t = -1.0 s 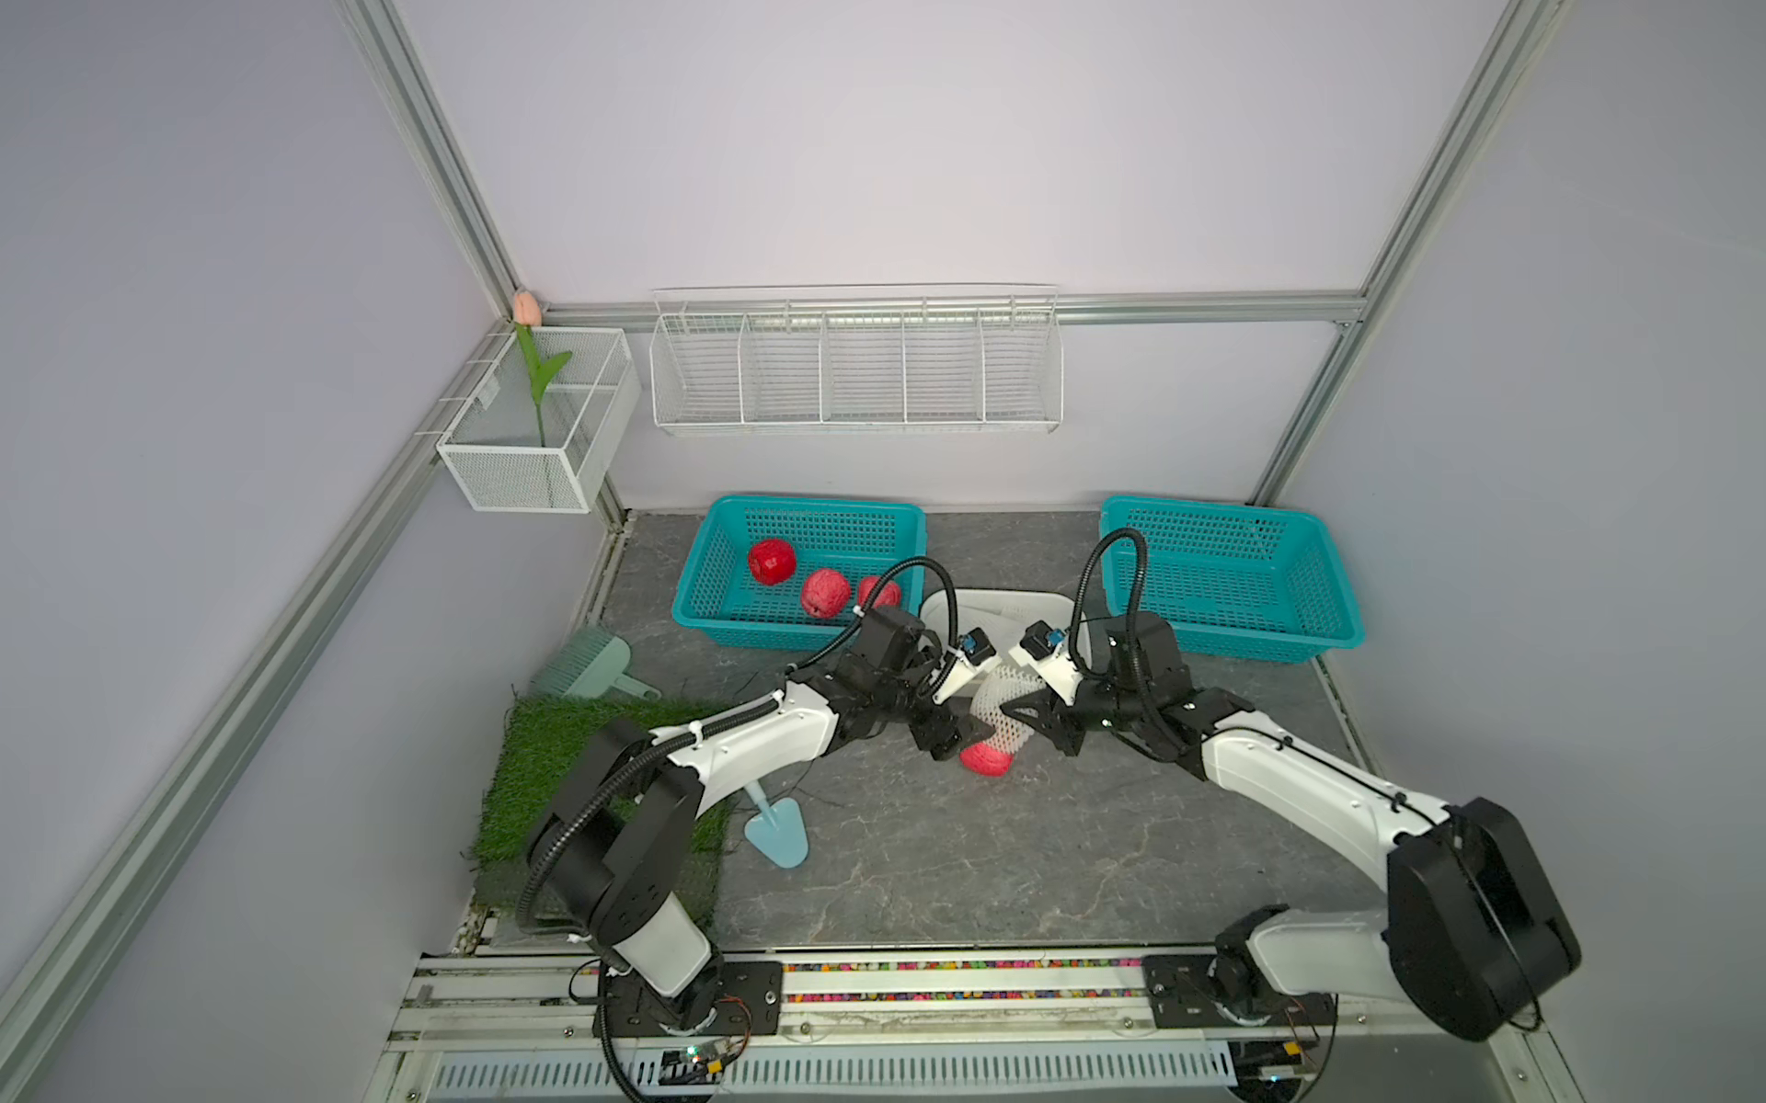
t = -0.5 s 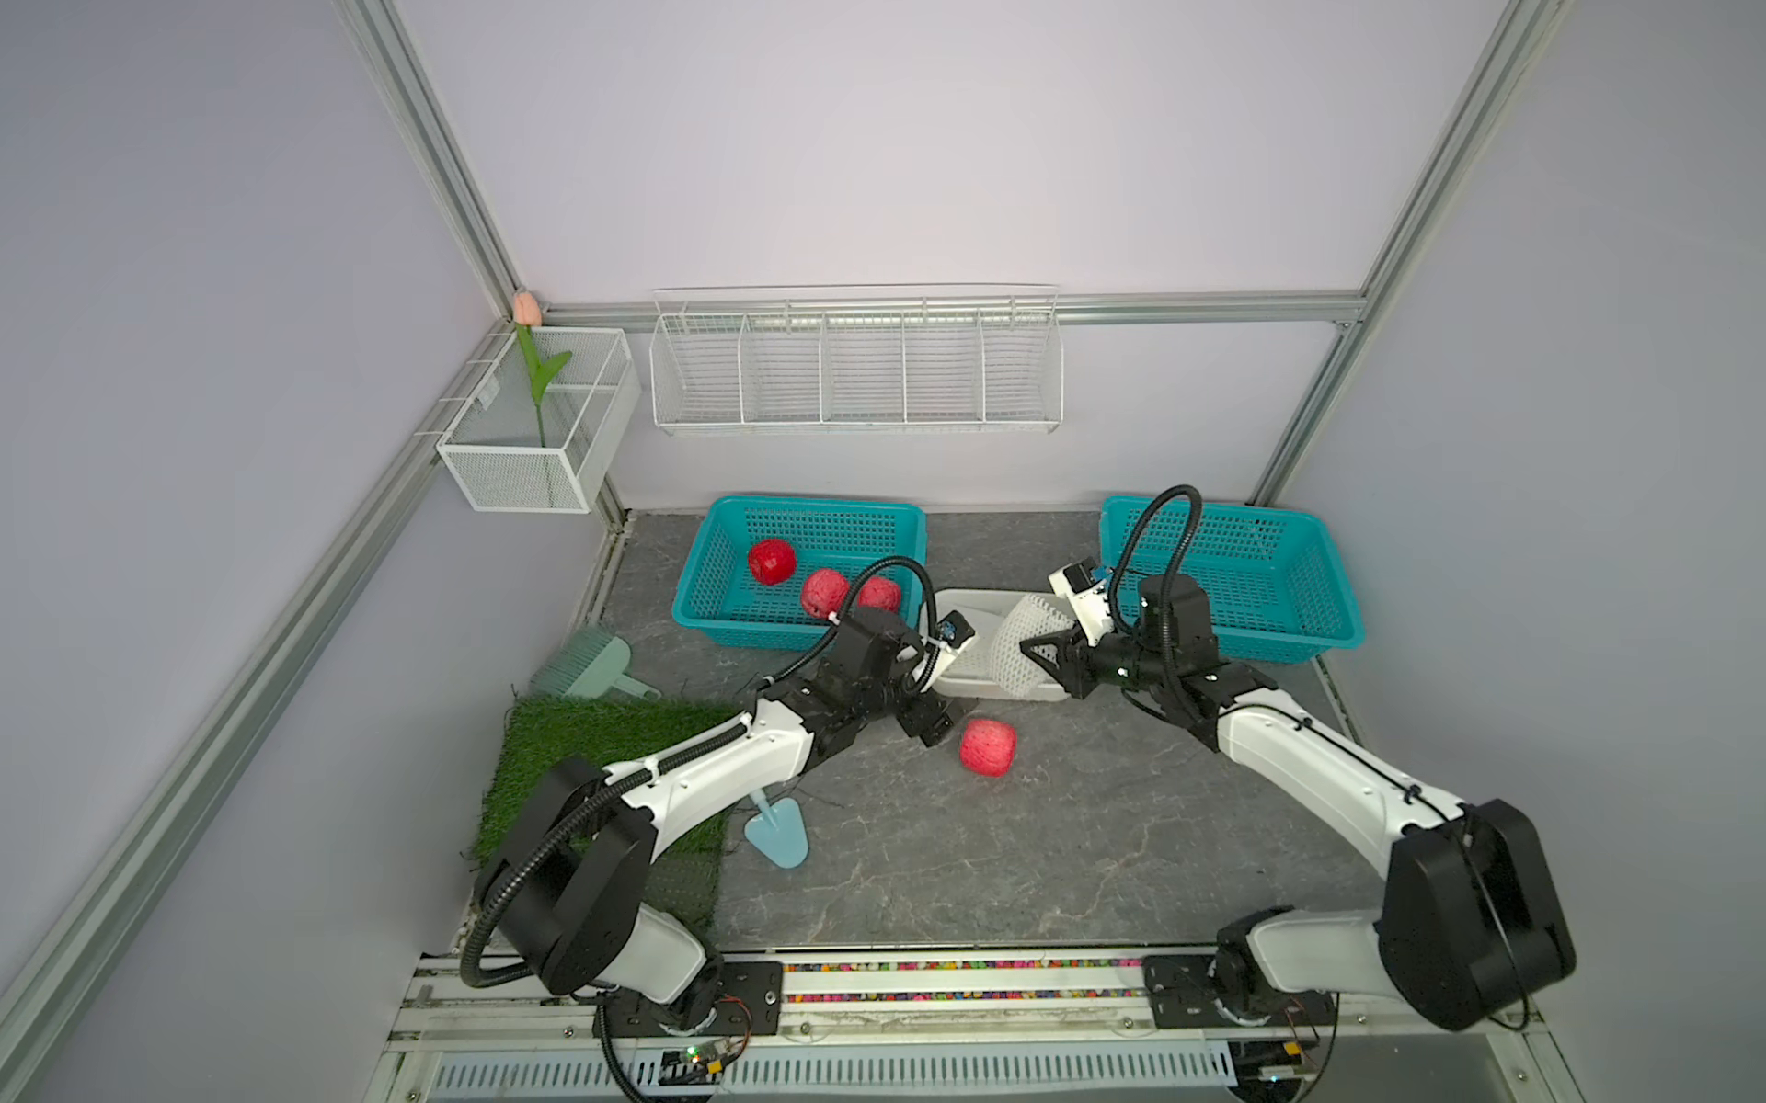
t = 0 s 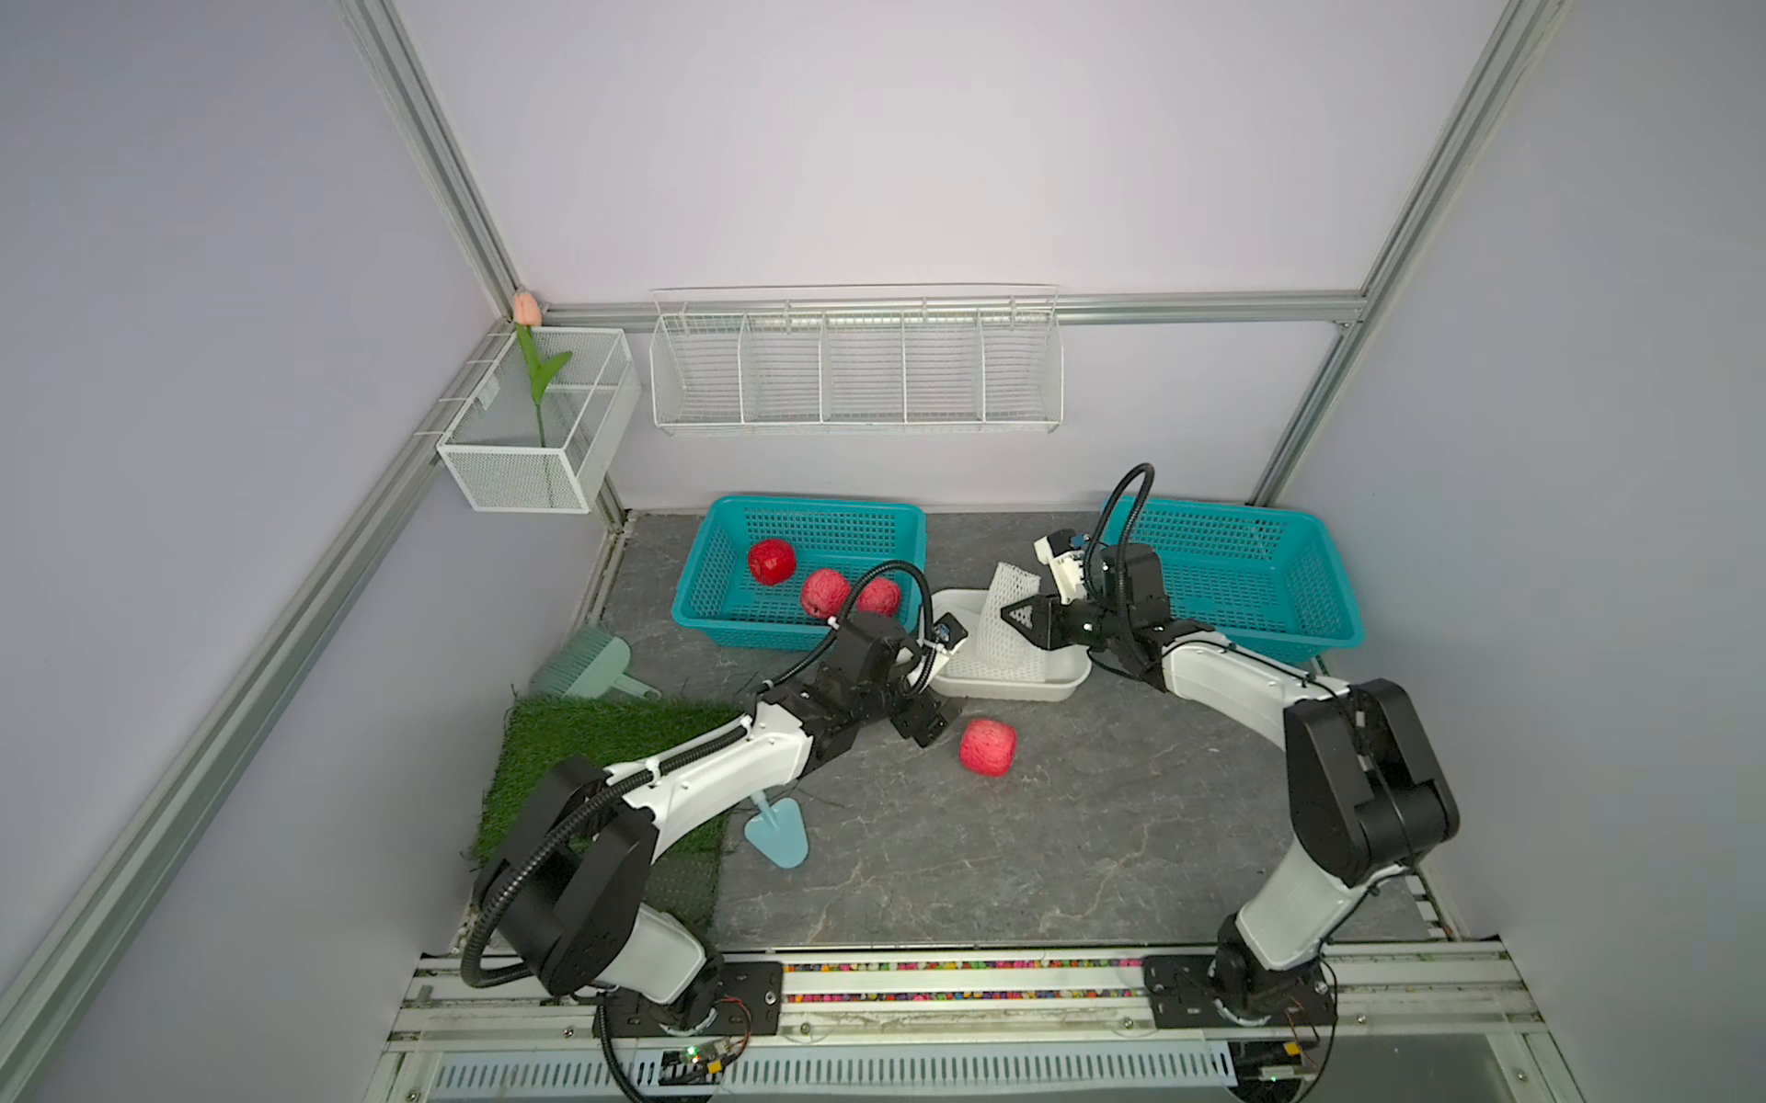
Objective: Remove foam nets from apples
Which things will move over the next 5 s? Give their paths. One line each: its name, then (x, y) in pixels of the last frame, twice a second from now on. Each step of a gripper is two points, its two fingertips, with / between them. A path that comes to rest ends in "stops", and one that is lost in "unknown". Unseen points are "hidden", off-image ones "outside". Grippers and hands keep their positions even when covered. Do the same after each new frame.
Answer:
white foam net: (1010, 615) (1019, 629) (1039, 630) (1055, 626) stops
pinkish red apple: (985, 745) (985, 745) (985, 745) (986, 745) (988, 745) (991, 746) (991, 750) (970, 729) (920, 669) (870, 609) (846, 593)
robot's left gripper: (920, 649)/(962, 702) (915, 654)/(959, 709) (930, 669)/(969, 727) (953, 691)/(984, 754) (957, 694)/(985, 759) (981, 703)/(995, 771) (983, 728)/(991, 787) (988, 732)/(994, 781) (942, 655)/(960, 702) (845, 569)/(881, 594) (830, 581)/(867, 600)
robot's right gripper: (1001, 613)/(1011, 611) (1020, 632)/(1046, 630) (1045, 627)/(1092, 619) (1030, 632)/(1064, 623) (1036, 624)/(1073, 613) (1046, 644)/(1090, 624) (1063, 642)/(1108, 623) (1070, 650)/(1116, 632) (1103, 635)/(1154, 619) (1099, 649)/(1149, 635) (1094, 647)/(1143, 634)

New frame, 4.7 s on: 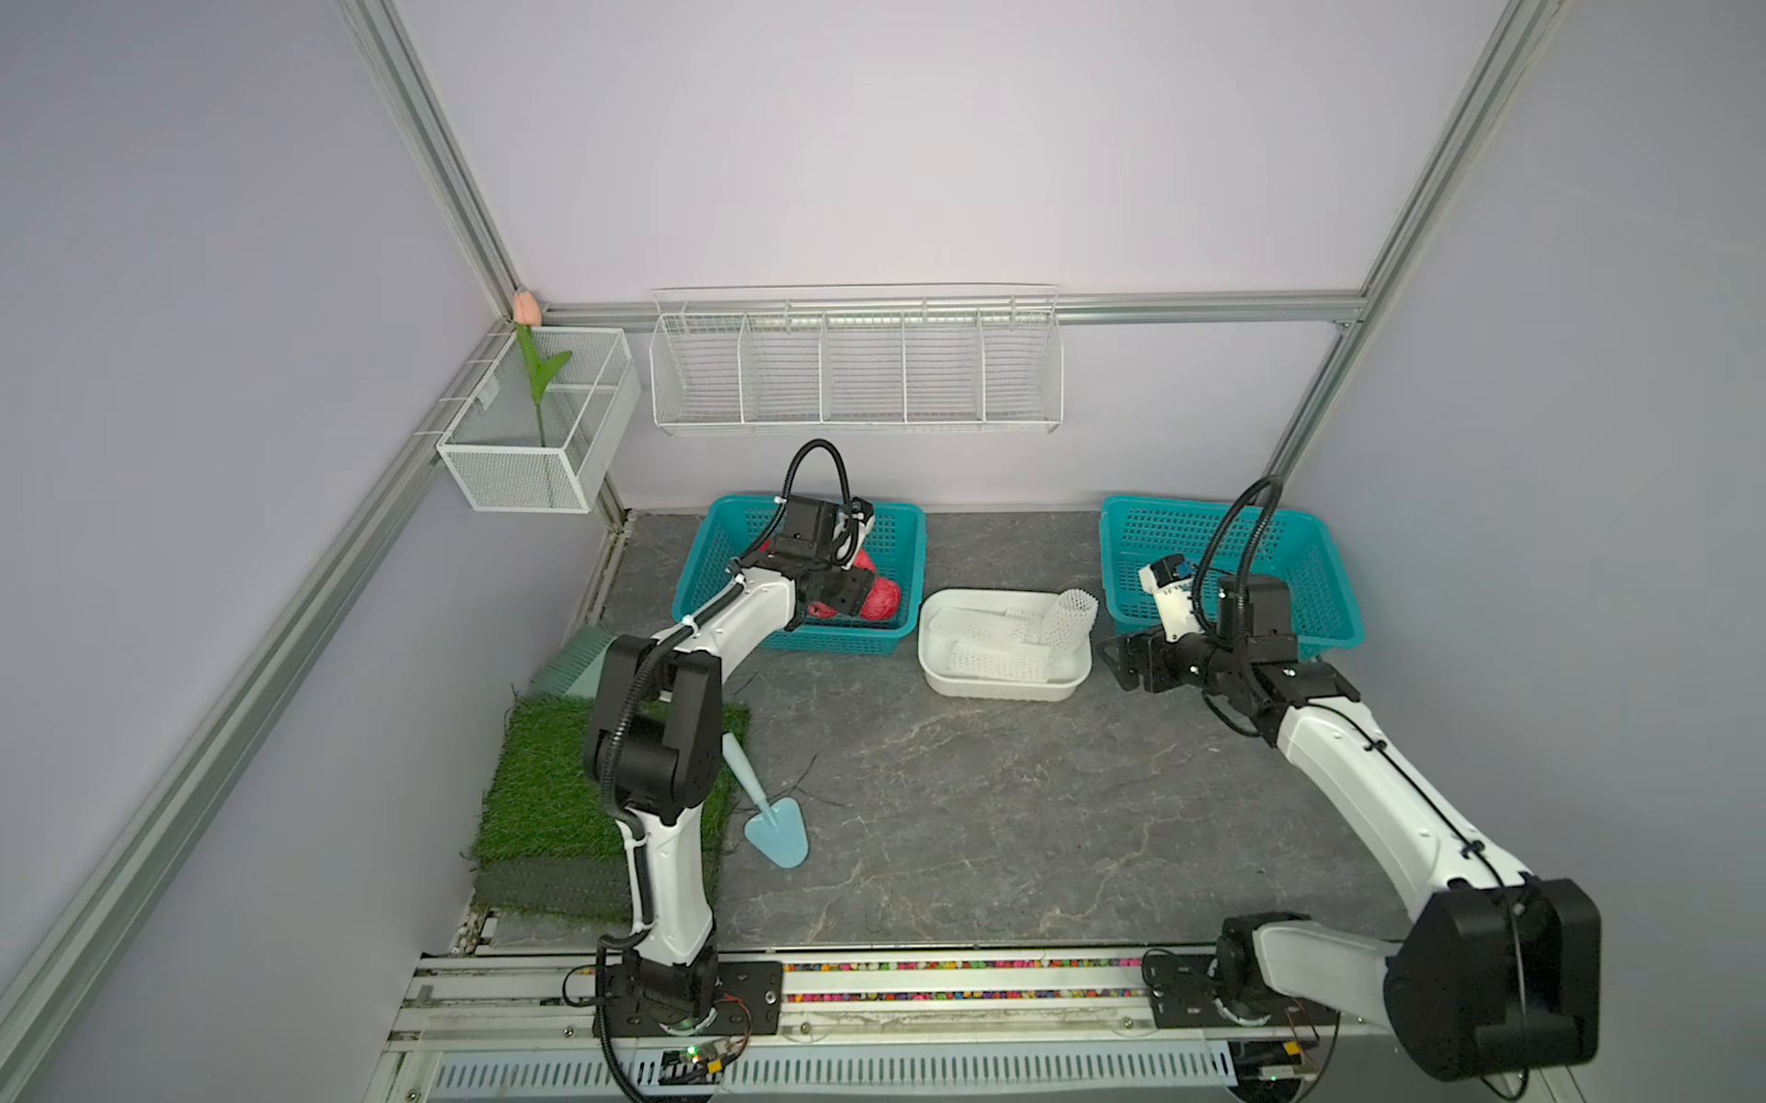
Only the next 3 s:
robot's left gripper: (831, 567)/(869, 588) (826, 587)/(866, 608) (816, 578)/(870, 605) (759, 575)/(830, 595) (643, 685)/(715, 669) (672, 667)/(740, 657) (672, 660)/(740, 650)
robot's right gripper: (1098, 648)/(1147, 634) (1093, 647)/(1142, 634) (1089, 646)/(1141, 632) (1130, 642)/(1191, 628) (1159, 668)/(1221, 669) (1146, 655)/(1206, 654) (1150, 653)/(1211, 654)

